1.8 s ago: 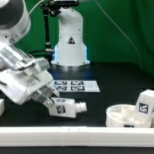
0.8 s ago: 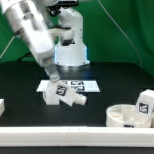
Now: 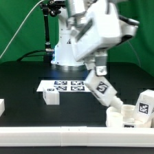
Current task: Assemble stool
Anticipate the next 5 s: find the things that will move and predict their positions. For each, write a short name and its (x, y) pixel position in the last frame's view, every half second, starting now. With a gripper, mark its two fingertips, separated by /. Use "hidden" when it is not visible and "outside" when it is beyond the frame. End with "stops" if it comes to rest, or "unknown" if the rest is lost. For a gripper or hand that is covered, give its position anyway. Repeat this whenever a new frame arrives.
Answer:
white stool leg: (103, 90) (106, 80) (110, 80) (113, 81) (119, 81) (123, 82) (119, 83) (112, 83) (109, 83) (110, 85) (114, 88)
gripper: (96, 77)/(102, 76) (99, 67)/(110, 66) (97, 69)/(111, 68) (103, 68)/(119, 68) (111, 69)/(128, 69) (121, 68)/(138, 69) (107, 69)/(123, 70) (104, 70)/(121, 71) (98, 68)/(114, 68) (100, 70)/(116, 70) (109, 73)/(124, 72)

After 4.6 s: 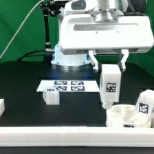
white stool leg: (110, 85) (115, 88) (119, 91) (120, 93) (119, 96) (119, 98) (118, 98) (117, 98) stops
gripper: (103, 72)/(119, 71) (109, 73)/(124, 72) (112, 78)/(128, 78) (112, 79)/(127, 78) (110, 83)/(125, 82) (111, 85)/(126, 84) (110, 85)/(125, 84) (106, 85)/(133, 84) (100, 81)/(129, 79) (95, 74)/(125, 71) (95, 74)/(125, 72)

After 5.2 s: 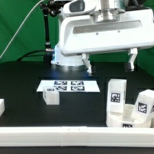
white stool leg: (116, 98) (116, 98) (116, 98) (116, 98) (116, 98) (116, 98) (116, 98) (116, 98) (117, 99) (119, 100) (122, 101)
gripper: (95, 74)/(126, 71) (97, 76)/(126, 72) (100, 76)/(131, 73) (98, 76)/(128, 76) (104, 80)/(135, 80) (97, 88)/(127, 89) (106, 89)/(123, 90) (107, 89)/(122, 90) (107, 90)/(120, 91) (111, 89)/(116, 93) (118, 89)/(117, 94)

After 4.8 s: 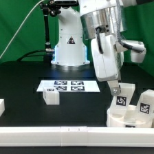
gripper: (117, 89)/(117, 93) (120, 89)/(116, 94) (122, 87)/(115, 95) (120, 79)/(124, 84) (116, 81)/(134, 83) (116, 83)/(145, 80) (113, 84)/(145, 80) (111, 87)/(137, 81) (108, 91)/(128, 85) (109, 93)/(124, 88) (112, 92)/(123, 89)

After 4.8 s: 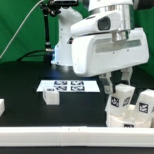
white stool leg: (120, 102) (119, 102) (118, 102) (118, 103) (118, 102) (119, 102) (118, 102) (114, 104) stops
white stool leg: (145, 107) (145, 107) (147, 106) (148, 105) (149, 105) (149, 104) (148, 105) (146, 107) stops
gripper: (112, 92)/(123, 89) (111, 92)/(123, 89) (108, 92)/(124, 90) (111, 91)/(127, 90) (112, 91)/(123, 90) (118, 90)/(124, 90) (122, 89)/(124, 90) (121, 86)/(129, 87) (117, 77)/(136, 75) (113, 80)/(143, 76) (112, 82)/(144, 77)

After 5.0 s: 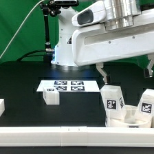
white stool leg: (114, 104) (114, 104) (114, 104) (114, 104) (113, 105) (114, 105) (116, 105) (118, 106) (124, 105) (129, 105) (130, 105)
white stool leg: (146, 107) (146, 107) (146, 107) (146, 107) (146, 107) (145, 108) (146, 109) (147, 110) (148, 103) (146, 99) (147, 99)
gripper: (112, 82)/(144, 77) (111, 84)/(139, 77) (112, 84)/(131, 78) (108, 92)/(123, 85) (105, 98)/(119, 91) (109, 96)/(117, 92) (107, 95)/(119, 92) (110, 95)/(126, 93) (120, 93)/(135, 94) (123, 93)/(136, 94) (126, 92)/(134, 94)

